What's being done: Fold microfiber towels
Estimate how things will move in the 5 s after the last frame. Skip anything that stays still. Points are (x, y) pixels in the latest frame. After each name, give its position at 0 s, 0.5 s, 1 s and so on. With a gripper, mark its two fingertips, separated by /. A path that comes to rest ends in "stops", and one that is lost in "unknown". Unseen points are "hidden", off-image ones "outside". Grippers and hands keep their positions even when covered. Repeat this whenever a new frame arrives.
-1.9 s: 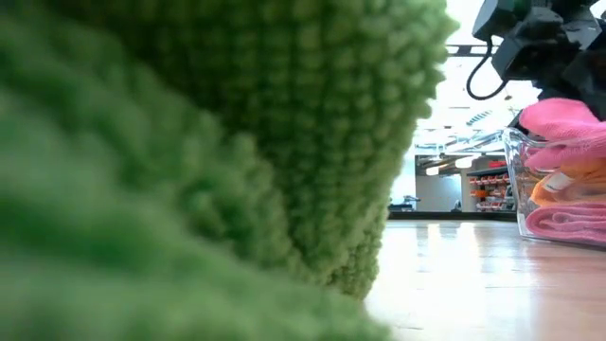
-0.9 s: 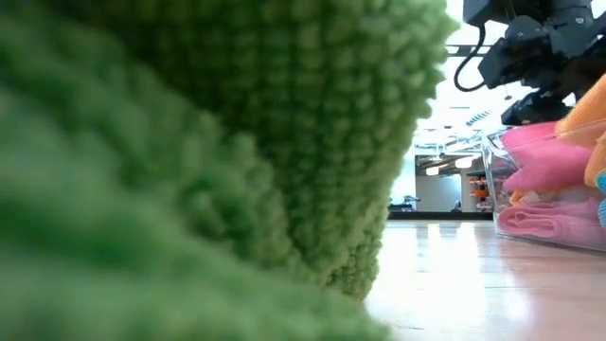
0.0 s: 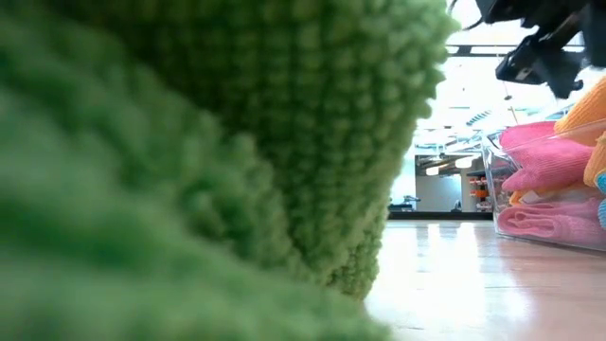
green microfiber towel: (204, 170) (204, 170) (204, 170) (204, 170) (204, 170) (204, 170) (204, 170) (204, 170) (199, 185) (250, 117) (255, 99)
robot's left gripper: (308, 177)/(308, 178) (309, 177)/(309, 178) (308, 178)/(309, 178) (308, 178)/(308, 179) (302, 186)/(301, 186) (284, 183)/(280, 179) (284, 201)/(274, 194) (258, 230)/(253, 229) (253, 86)/(252, 85) (262, 18)/(262, 19) (254, 45)/(254, 45)
robot's right gripper: (601, 69)/(564, 98) outside outside outside outside/(592, 79) (429, 115)/(405, 125) (366, 163)/(347, 161) (368, 168)/(348, 165) (361, 163)/(343, 159) (355, 152)/(341, 147) (361, 163)/(348, 157)

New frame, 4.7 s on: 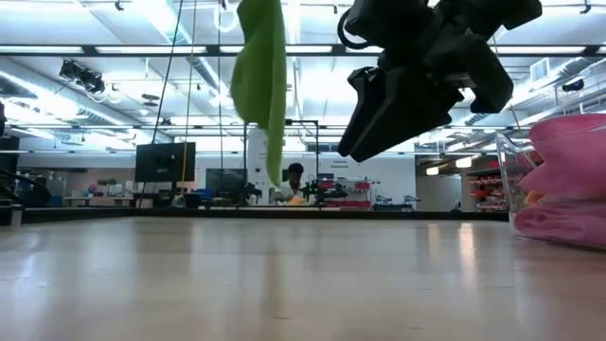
green microfiber towel: (262, 62) (250, 124) (238, 185) (230, 223) (230, 223) (230, 223) (239, 215) (246, 208) (229, 220) (242, 225) (255, 230)
robot's left gripper: outside (235, 102)/(234, 102) (218, 161)/(217, 161) (250, 174)/(250, 180) (260, 190)/(264, 194) (264, 198)/(268, 201) (290, 167)/(290, 167) (313, 135)/(313, 134) (338, 191)/(338, 191) (375, 194)/(375, 194) (340, 186)/(299, 136)
robot's right gripper: (358, 157)/(344, 152) (363, 164)/(349, 158) (354, 167)/(343, 162) (382, 184)/(368, 178) (387, 176)/(373, 170) (388, 184)/(374, 177) (383, 165)/(370, 161) (377, 112)/(367, 112) (379, 117)/(369, 117) stops

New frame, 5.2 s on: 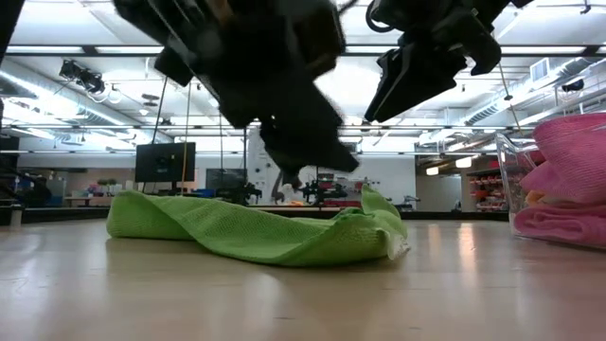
green microfiber towel: (260, 232) (260, 232) (260, 232) (256, 231) (251, 230) (247, 230) (244, 231) stops
robot's left gripper: (361, 165)/(346, 126) (352, 191)/(354, 195) (349, 210)/(350, 218) (355, 212)/(355, 212) (300, 153)/(301, 153) (224, 181)/(224, 181) (226, 178)/(228, 187) (264, 183)/(264, 182) (297, 159)/(296, 155) (289, 161)/(286, 157) (280, 163)/(276, 159)
robot's right gripper: (380, 120)/(371, 119) (381, 121)/(372, 120) (385, 129)/(375, 128) (384, 129)/(375, 128) (384, 129)/(375, 128) (388, 127)/(379, 127) (385, 125)/(376, 125) (388, 169)/(382, 165) (355, 163)/(353, 162) (330, 206)/(328, 203) (331, 219)/(329, 216)

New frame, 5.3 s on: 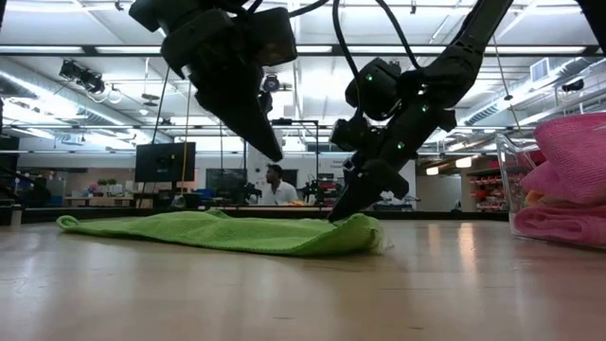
green microfiber towel: (241, 233) (238, 231) (235, 229) (235, 229) (235, 229) (235, 229) (244, 224) (265, 208) (307, 169) (336, 147) (299, 187)
robot's left gripper: (283, 161)/(280, 156) (312, 201)/(311, 198) (299, 215)/(301, 213) (274, 189)/(253, 202) (257, 196)/(234, 210) (274, 204)/(252, 219) (282, 217)/(274, 223) (305, 155)/(304, 156) (390, 42)/(389, 43) outside (281, 67)/(278, 70)
robot's right gripper: (333, 218)/(332, 218) (336, 205)/(336, 204) (333, 203)/(333, 203) (332, 202)/(332, 202) (331, 202)/(331, 202) (331, 202)/(331, 202) (331, 202)/(331, 202) (359, 184)/(359, 184) (403, 135)/(403, 135) (438, 100)/(438, 100) (359, 128)/(359, 128)

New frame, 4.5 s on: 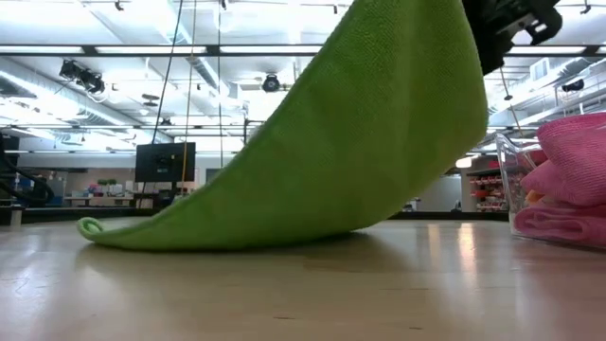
green microfiber towel: (336, 147) (299, 187) (264, 220) (239, 221) (226, 225) (219, 232) (218, 234) (218, 234) (218, 234) (231, 231) (276, 225)
robot's left gripper: outside (281, 67)/(278, 70) (183, 155)/(178, 159) (128, 164)/(123, 167) (104, 177)/(99, 181) (94, 202)/(88, 206) (101, 186)/(90, 193) (101, 156)/(88, 162) (90, 161)/(73, 168) (93, 160)/(78, 167) (165, 134)/(154, 140)
robot's right gripper: (438, 100)/(438, 100) (359, 128)/(359, 128) (310, 151)/(310, 151) (269, 155)/(269, 155) (266, 161)/(266, 161) (265, 169)/(265, 169) (279, 180)/(277, 179) (274, 198)/(274, 199) (271, 220)/(276, 221) (287, 237)/(278, 233) (288, 214)/(280, 212)

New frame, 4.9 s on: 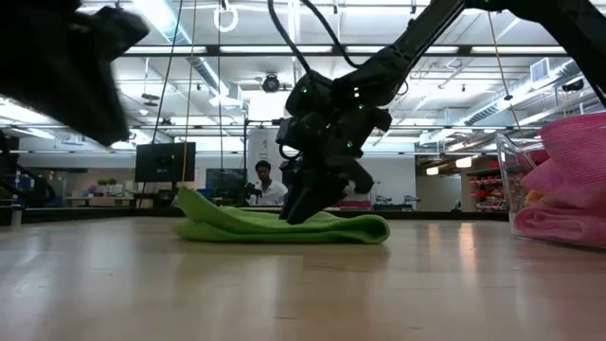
green microfiber towel: (276, 225) (276, 225) (276, 225) (277, 226) (278, 227) (278, 227) (282, 209) (285, 190) (274, 163) (277, 184) (295, 206)
robot's left gripper: (138, 146)/(125, 151) (201, 164)/(183, 182) (213, 203)/(193, 224) (214, 231)/(201, 244) (204, 243)/(201, 245) (205, 246)/(204, 247) (208, 245)/(206, 247) (203, 173)/(202, 173) (176, 37)/(171, 31) (169, 153)/(166, 152) (180, 182)/(178, 183)
robot's right gripper: (292, 223)/(284, 220) (304, 178)/(296, 180) (341, 195)/(330, 193) (366, 195)/(348, 191) (367, 208)/(350, 199) (356, 240)/(338, 224) (350, 242)/(344, 237) (398, 210)/(396, 210) (463, 101)/(459, 102) (359, 133)/(357, 133) (333, 167)/(331, 167)

